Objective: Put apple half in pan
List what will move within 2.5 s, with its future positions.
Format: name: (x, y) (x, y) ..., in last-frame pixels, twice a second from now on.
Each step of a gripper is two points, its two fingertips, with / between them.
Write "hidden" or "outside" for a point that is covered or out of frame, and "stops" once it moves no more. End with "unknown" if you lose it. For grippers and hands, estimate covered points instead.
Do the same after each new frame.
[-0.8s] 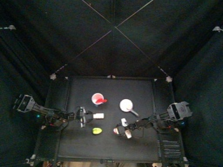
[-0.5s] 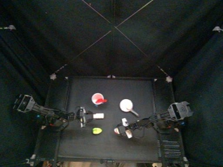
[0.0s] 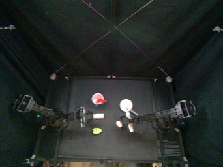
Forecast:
red apple half: (119, 124) (123, 112) (124, 109) (124, 108) stops
right gripper: (120, 121)/(121, 128) (124, 108)/(123, 115) (125, 106)/(123, 112) (126, 104)/(124, 111) stops

